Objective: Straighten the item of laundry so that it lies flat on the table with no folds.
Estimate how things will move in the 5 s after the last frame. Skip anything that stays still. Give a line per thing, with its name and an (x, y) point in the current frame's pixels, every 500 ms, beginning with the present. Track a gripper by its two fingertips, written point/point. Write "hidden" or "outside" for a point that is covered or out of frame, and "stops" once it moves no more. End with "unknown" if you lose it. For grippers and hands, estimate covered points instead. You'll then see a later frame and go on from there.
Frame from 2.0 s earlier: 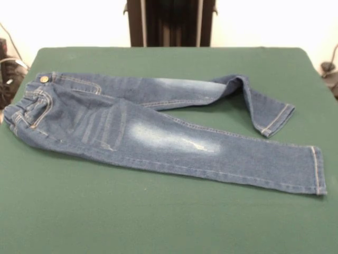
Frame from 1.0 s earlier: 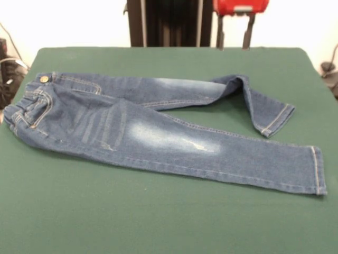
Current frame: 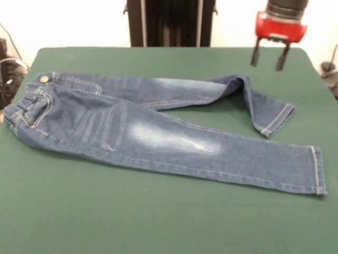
gripper: (272, 71)/(253, 68) (287, 76)/(268, 70) (253, 110)/(235, 102) (278, 116)/(258, 110) (305, 118)/(284, 113) (299, 126)/(280, 120) (299, 120)/(281, 113) (298, 114)/(280, 106) (298, 111)/(278, 103) (298, 114)/(278, 106) (283, 121)/(265, 112)

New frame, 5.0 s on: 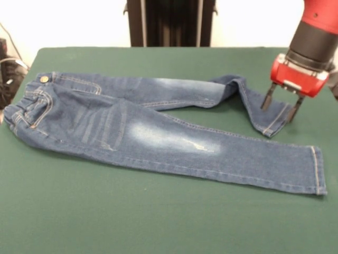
blue jeans: (161, 131) (161, 131) (161, 131) (161, 132) (161, 132) (162, 131) (164, 130) (166, 129) (167, 129) (168, 129) (170, 129)
gripper: (284, 121)/(266, 112) (276, 124)/(259, 115) (275, 128)/(258, 120) (271, 131)/(269, 130) (272, 129)/(272, 129) (281, 122)/(281, 122) (300, 107)/(300, 107) (308, 97)/(308, 97) (308, 97)/(308, 97) (311, 98)/(311, 98) (333, 95)/(315, 91)

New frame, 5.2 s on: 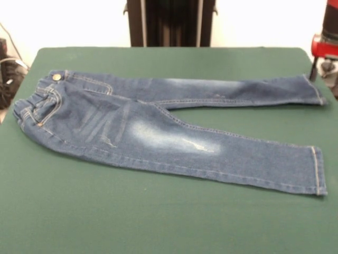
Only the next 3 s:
gripper: (333, 88)/(314, 84) (316, 52)/(296, 47) (273, 43)/(253, 37) (179, 52)/(162, 43) (133, 62)/(115, 53) (109, 79)/(90, 70) (86, 87)/(66, 80)

